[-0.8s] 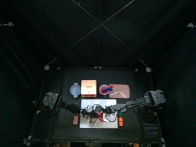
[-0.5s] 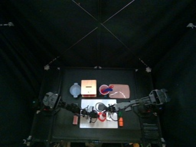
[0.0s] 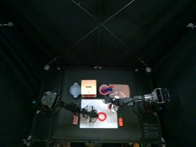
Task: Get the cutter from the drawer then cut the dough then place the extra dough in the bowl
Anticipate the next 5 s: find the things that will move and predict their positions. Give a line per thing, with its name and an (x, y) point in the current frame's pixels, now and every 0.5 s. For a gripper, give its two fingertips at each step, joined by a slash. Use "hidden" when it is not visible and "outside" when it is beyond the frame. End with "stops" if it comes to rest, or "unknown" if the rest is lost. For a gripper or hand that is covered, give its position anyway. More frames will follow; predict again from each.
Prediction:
red dough ring: (102, 117) (102, 117) (100, 116) (97, 116) (97, 116) (97, 116) (97, 116) (97, 116) (97, 116) (95, 114) (92, 98)
left gripper: (98, 116)/(98, 115) (99, 116)/(99, 115) (98, 116)/(98, 115) (94, 115)/(94, 114) (93, 116)/(94, 113) (93, 117)/(95, 112) (92, 118)/(95, 112) (93, 116)/(94, 113) (93, 115)/(93, 114) (92, 114)/(92, 113) (91, 98)/(91, 96)
right gripper: (111, 107)/(110, 106) (110, 107)/(109, 106) (109, 108)/(109, 106) (109, 108)/(109, 106) (109, 108)/(109, 105) (108, 109)/(108, 105) stops

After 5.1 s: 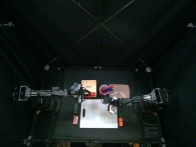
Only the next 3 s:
red dough ring: (91, 95) (79, 88) (75, 89) (76, 91) stops
left gripper: (91, 94)/(91, 93) (79, 87)/(78, 86) (75, 87)/(74, 86) (77, 89)/(76, 88) (78, 90)/(77, 87) (78, 90)/(74, 84) (77, 88)/(73, 83)
right gripper: (107, 110)/(107, 104) (104, 109)/(104, 102) (98, 109)/(97, 101) (96, 108)/(96, 101) (97, 108)/(96, 100) stops

